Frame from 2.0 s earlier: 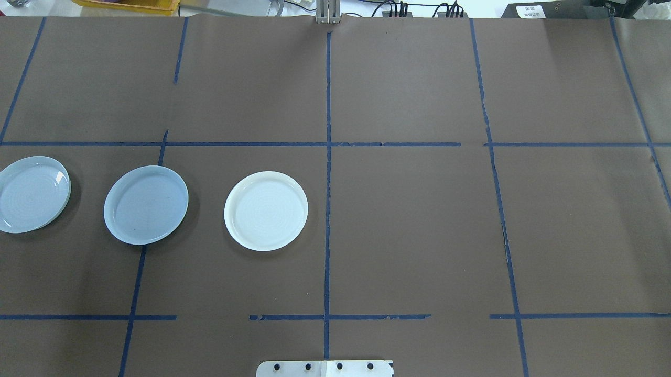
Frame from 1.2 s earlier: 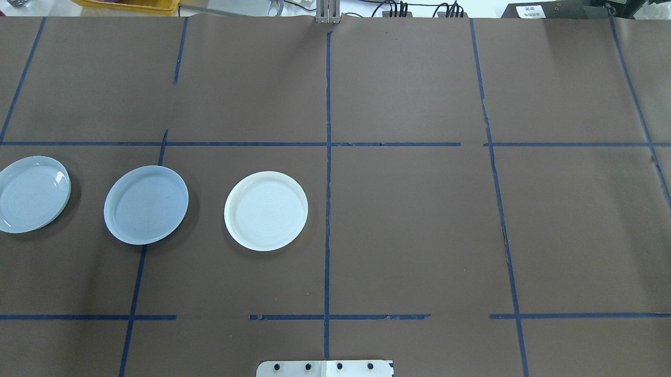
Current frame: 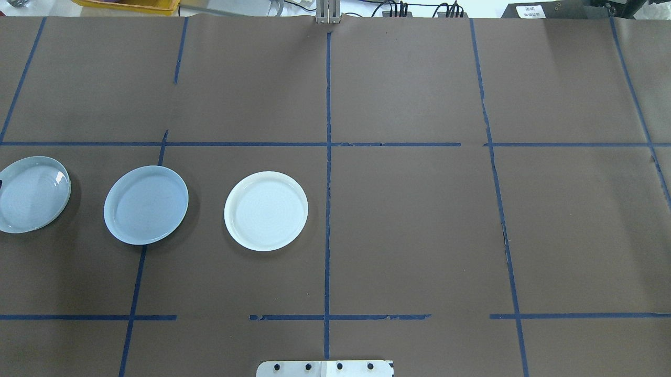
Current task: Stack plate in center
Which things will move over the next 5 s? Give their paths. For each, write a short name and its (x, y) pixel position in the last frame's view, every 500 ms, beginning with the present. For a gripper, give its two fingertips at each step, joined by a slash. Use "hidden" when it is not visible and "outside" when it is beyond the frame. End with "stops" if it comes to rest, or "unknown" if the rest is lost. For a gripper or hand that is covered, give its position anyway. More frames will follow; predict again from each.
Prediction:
light blue plate: (30, 194) (30, 194) (30, 194) (30, 196) (34, 192) (55, 181) (96, 178) (126, 187) (145, 200) stops
black gripper: (2, 183)/(0, 201) (4, 191)/(0, 207) (3, 200)/(0, 208) outside outside (18, 186)/(15, 189) (58, 189)/(54, 192) (90, 196)/(83, 202) (121, 191)/(101, 204) (159, 180)/(126, 199) (212, 185)/(179, 204)

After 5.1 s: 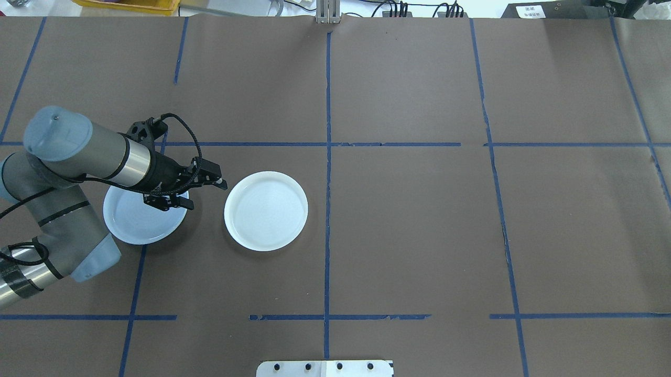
white plate: (266, 210) (266, 210) (267, 210) (270, 208) (259, 200) (227, 184) (162, 196) (135, 205) (127, 197) (130, 190) (141, 199)
black gripper: (226, 186)/(194, 205) (245, 208)/(214, 225) (241, 219)/(229, 227) (236, 221)/(232, 225) (223, 213)/(218, 217) (188, 195)/(183, 199) (124, 201)/(118, 205) (96, 210)/(91, 213) (89, 202)/(83, 206) (92, 196)/(86, 200) (99, 192)/(88, 199)

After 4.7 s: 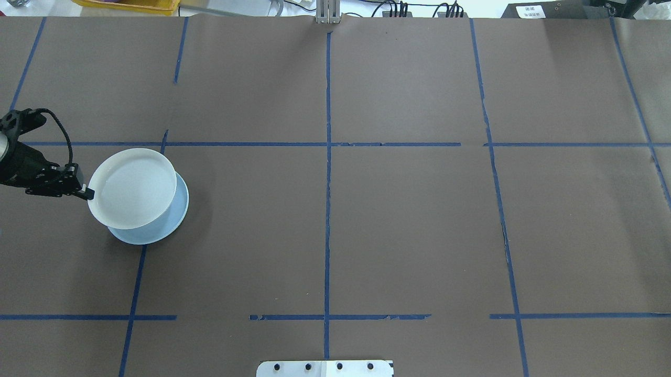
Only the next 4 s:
white plate: (132, 188) (146, 204) stops
black gripper: (94, 194)/(89, 198) (97, 188)/(81, 196) (82, 169)/(49, 184) outside outside outside outside outside outside

